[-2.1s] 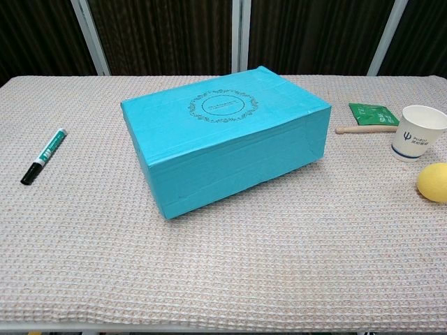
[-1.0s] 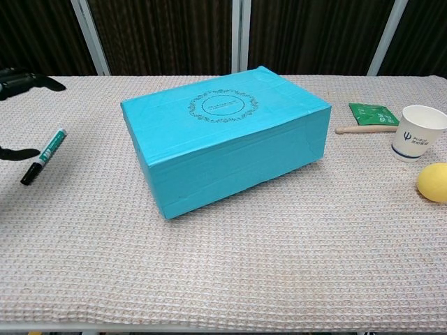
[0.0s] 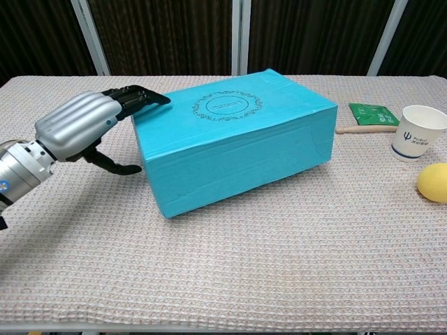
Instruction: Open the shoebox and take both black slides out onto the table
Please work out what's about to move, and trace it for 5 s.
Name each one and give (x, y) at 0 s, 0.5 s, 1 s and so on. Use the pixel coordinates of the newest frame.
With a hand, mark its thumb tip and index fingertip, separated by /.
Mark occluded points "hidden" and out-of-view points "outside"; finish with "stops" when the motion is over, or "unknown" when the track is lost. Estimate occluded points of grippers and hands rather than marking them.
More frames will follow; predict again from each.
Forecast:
turquoise shoebox: (230, 139) (224, 135) (216, 122) (208, 103) (209, 96) (203, 93) (209, 107) (213, 121) stops
five-fingered robot hand: (141, 169)/(170, 101) (135, 149)/(158, 102) (127, 132)/(138, 91) (117, 117)/(119, 77) (115, 109)/(113, 68) (108, 64)/(115, 71) (74, 47)/(103, 44) (88, 48)/(109, 23) (147, 91)/(174, 55) (153, 120)/(183, 76) (149, 131)/(180, 92)

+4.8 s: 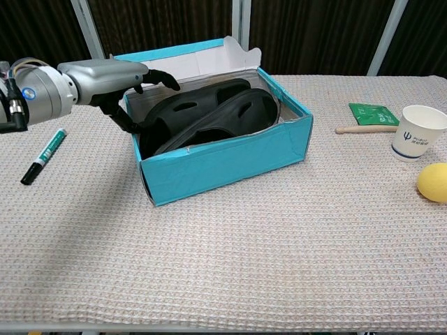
turquoise shoebox: (213, 121) (213, 121) (214, 121) (214, 121) (214, 121) (214, 122) (201, 121) (195, 119) stops
black slide sandal: (196, 117) (196, 117) (197, 117) (198, 117) (199, 119) (200, 115) (184, 88) (167, 43) (58, 33) (7, 77) (39, 111)
black slide sandal: (217, 131) (217, 131) (218, 131) (219, 131) (219, 132) (217, 133) (202, 133) (195, 131) stops
five-fingered robot hand: (148, 131)/(179, 89) (149, 132)/(181, 95) (156, 137)/(188, 86) (156, 135)/(190, 83) (157, 132)/(185, 93) (159, 119)/(178, 90) (149, 84)/(167, 55) (118, 36)/(136, 12) outside outside outside

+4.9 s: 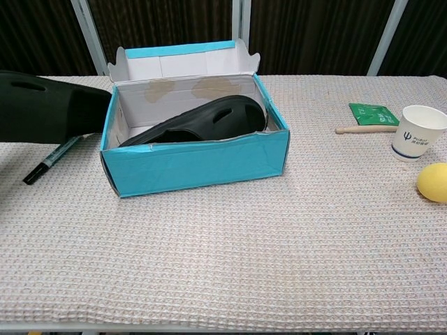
turquoise shoebox: (194, 119) (197, 119) (197, 119) (197, 119) (197, 119) (197, 119) (200, 117) (192, 110) (184, 112) (182, 115) (182, 115)
black slide sandal: (36, 108) (47, 121) (45, 139) (43, 146) stops
black slide sandal: (195, 131) (198, 131) (198, 131) (198, 131) (198, 131) (198, 131) (198, 123) (190, 103) (176, 106) (175, 75) (216, 86)
five-fingered robot hand: outside outside (23, 106)/(38, 42) (99, 115)/(123, 61) (167, 129)/(192, 85) (181, 140)/(204, 102) (179, 129)/(199, 99) (168, 109)/(188, 81) (159, 111)/(172, 83) (156, 80)/(166, 47) (184, 86)/(206, 50)

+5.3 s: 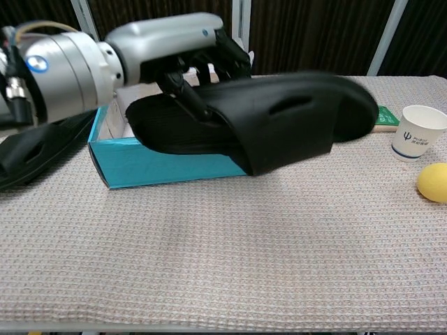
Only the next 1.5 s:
black slide sandal: (253, 121) (211, 166) (185, 172) (182, 178)
five-fingered robot hand: (211, 117)/(246, 82) (209, 135)/(246, 73) (192, 120)/(218, 39) outside

